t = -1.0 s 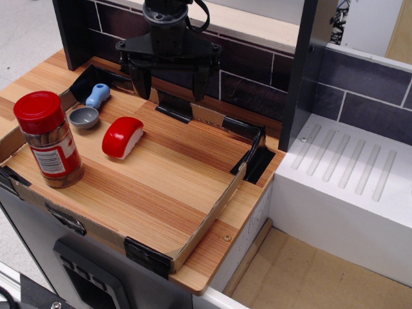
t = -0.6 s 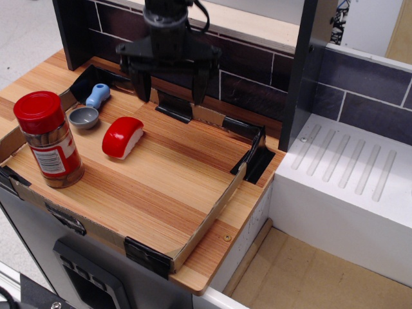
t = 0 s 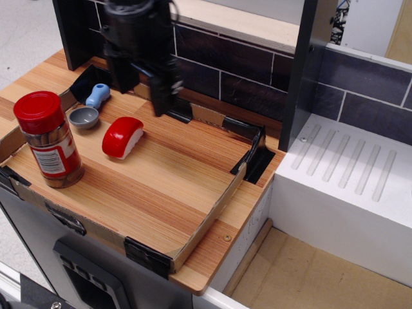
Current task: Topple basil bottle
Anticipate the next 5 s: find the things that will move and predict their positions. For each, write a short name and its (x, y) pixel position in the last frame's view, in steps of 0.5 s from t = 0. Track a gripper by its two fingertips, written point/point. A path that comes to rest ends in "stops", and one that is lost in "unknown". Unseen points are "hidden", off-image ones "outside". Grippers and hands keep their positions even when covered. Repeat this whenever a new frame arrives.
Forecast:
red-capped basil bottle: (50, 140) (50, 140) (50, 140) (45, 141) (41, 142) (33, 145) (33, 145) (63, 144) (64, 154) (89, 174) (102, 189)
black robot gripper: (127, 90)/(161, 115) (113, 87)/(114, 118) (87, 84)/(70, 116) (71, 90)/(52, 125) (56, 97)/(35, 134) (44, 103)/(25, 141) (43, 105)/(26, 142) (87, 111)/(75, 145) (112, 127)/(102, 161) (150, 159)/(142, 194) (175, 178)/(169, 212)

